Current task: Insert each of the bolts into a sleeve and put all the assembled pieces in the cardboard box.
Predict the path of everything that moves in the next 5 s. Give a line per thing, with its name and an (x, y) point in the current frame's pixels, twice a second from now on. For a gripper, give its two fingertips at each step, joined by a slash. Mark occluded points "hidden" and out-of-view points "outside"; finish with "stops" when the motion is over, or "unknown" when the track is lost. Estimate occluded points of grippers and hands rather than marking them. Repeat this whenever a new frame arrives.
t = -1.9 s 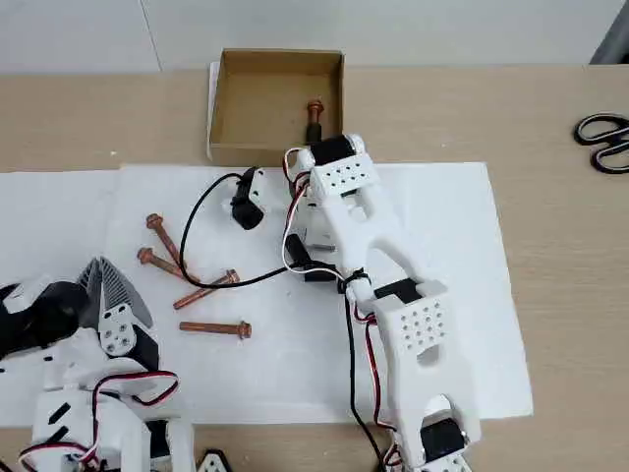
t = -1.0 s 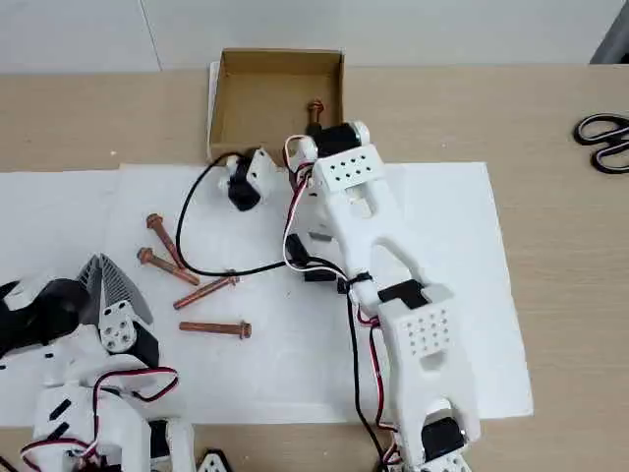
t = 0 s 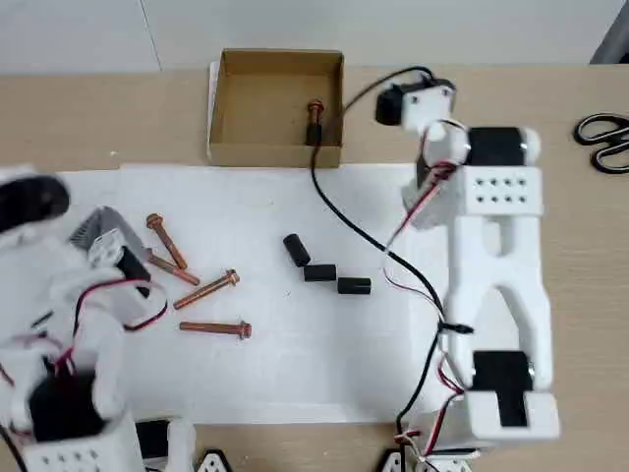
left gripper: (100, 208)/(107, 206) (131, 241)/(140, 242) (155, 266)/(164, 270) (185, 267)/(194, 278) (193, 265)/(205, 284) (195, 265)/(211, 289) (198, 266)/(214, 290) (203, 268)/(219, 291) (212, 271)/(226, 290) (218, 274)/(228, 288) (221, 260)/(231, 272)
right gripper: (423, 217)/(438, 206) (439, 258)/(456, 248) (428, 290)/(447, 282) (422, 299)/(440, 291) stops

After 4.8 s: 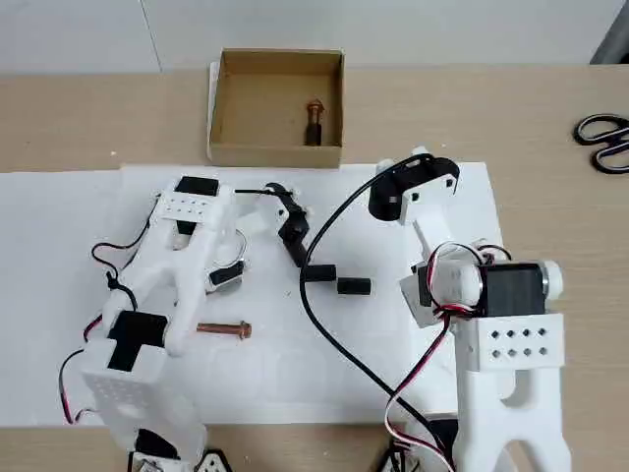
copper bolt: hidden (225, 244) (222, 245) (204, 236) (175, 262) (154, 282) (174, 280) (224, 285) (242, 293) (245, 298) (249, 306)
black sleeve: hidden hidden hidden (419, 270) (381, 282) (342, 294) (306, 310) (281, 326) (279, 324) (272, 334) (270, 336)
left gripper: (218, 274)/(227, 287) (225, 238)/(236, 249) (223, 222)/(236, 229) (204, 202)/(221, 205) (160, 234)/(181, 233) (126, 261)/(150, 255) (144, 265)/(167, 257) (195, 268)/(221, 261) (211, 272)/(238, 265) (220, 274)/(245, 269) (227, 285)/(252, 282)
right gripper: (421, 303)/(439, 295) (421, 300)/(440, 293) (420, 294)/(440, 290) (407, 282)/(431, 277) (370, 293)/(393, 284) (332, 305)/(355, 293) (294, 320)/(318, 306) (268, 336)/(292, 318) (264, 332)/(290, 313) (255, 341)/(280, 320) (254, 343)/(278, 321)

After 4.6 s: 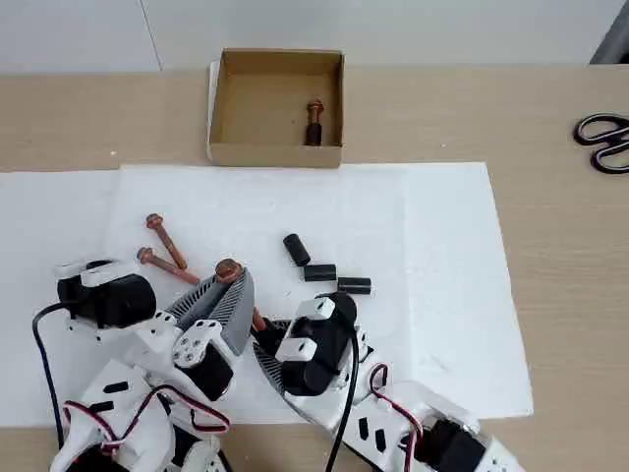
copper bolt: (246, 299) (250, 308) (255, 317) (259, 326) (261, 321) (272, 311) (284, 301) (297, 290) (320, 251) (346, 204) (324, 151)
black sleeve: (270, 336) (270, 336) (270, 336) (269, 336) (267, 330) (276, 320) (288, 309) (300, 298) (321, 259) (345, 212) (323, 159)
left gripper: (221, 274)/(247, 269) (228, 288)/(254, 285) (235, 301)/(261, 301) (242, 315)/(268, 317) (244, 314)/(282, 328) (217, 296)/(249, 309) (183, 275)/(204, 282) (149, 253)/(159, 255) (132, 261)/(140, 262) (120, 277)/(127, 276) (122, 276)/(129, 275)
right gripper: (254, 343)/(278, 322) (254, 344)/(278, 321) (255, 344)/(278, 321) (255, 344)/(278, 321) (256, 341)/(279, 319) (264, 329)/(288, 308) (274, 314)/(300, 296) (284, 300)/(311, 283) (305, 259)/(333, 247) (328, 210)/(358, 206) (308, 161)/(334, 156)

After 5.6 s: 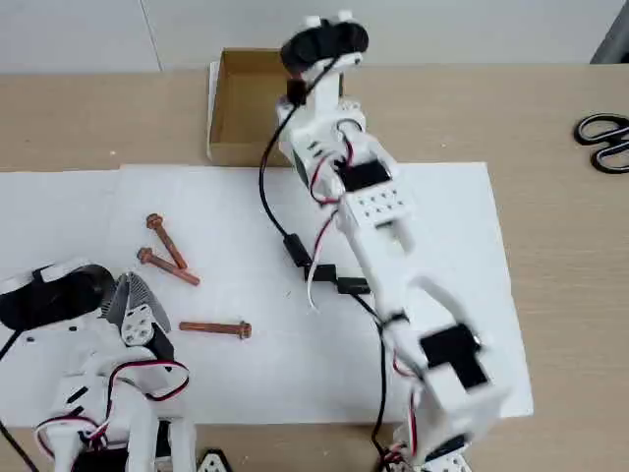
copper bolt: (297, 88) (292, 84) (299, 98) (297, 112) hidden hidden (298, 126) stops
black sleeve: (297, 94) (292, 88) (299, 102) (298, 111) hidden hidden (298, 132) stops
right gripper: (283, 102)/(307, 96) (280, 97)/(303, 91) (288, 110)/(311, 105) (286, 119)/(314, 113) (279, 109)/(317, 101) (271, 124)/(311, 113) (264, 162)/(302, 148) (267, 197)/(302, 182) (275, 229)/(306, 214) (278, 243)/(308, 228) (280, 249)/(310, 235)

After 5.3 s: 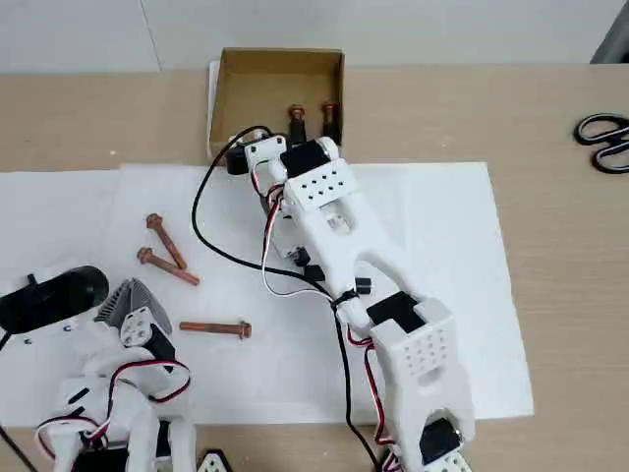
black sleeve: (297, 250) (297, 250) (297, 250) (297, 250) (298, 251) (302, 253) (304, 245) hidden hidden hidden (414, 292)
left gripper: (127, 279)/(134, 277) (127, 279)/(134, 277) (127, 279)/(134, 277) (127, 279)/(134, 277) (127, 279)/(134, 277) (127, 279)/(134, 277) (125, 278)/(132, 276) (118, 271)/(125, 269) (111, 264)/(118, 262) (88, 233)/(96, 232) (96, 226)/(104, 223)
right gripper: (281, 253)/(311, 239) (282, 256)/(311, 242) (283, 259)/(311, 244) (284, 258)/(310, 244) (287, 257)/(308, 245) (290, 257)/(310, 246) (295, 247)/(314, 237) (308, 241)/(329, 232) (321, 234)/(343, 227) (370, 277)/(392, 277) (397, 297)/(421, 299)

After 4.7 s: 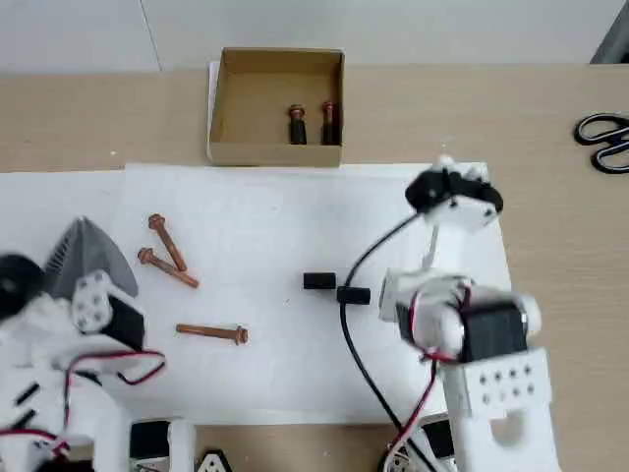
black sleeve: hidden (414, 292) (422, 297) (430, 302) stops
left gripper: (78, 218)/(85, 217) (108, 231)/(117, 227) (127, 232)/(136, 228) (145, 232)/(155, 228) (150, 236)/(160, 233) (155, 243)/(166, 239) (152, 242)/(183, 229) (146, 236)/(182, 219) (147, 238)/(182, 222) (150, 242)/(185, 227) (153, 244)/(181, 232)
right gripper: (393, 299)/(416, 302) (400, 296)/(425, 297) (407, 298)/(433, 302) (414, 301)/(442, 307) stops

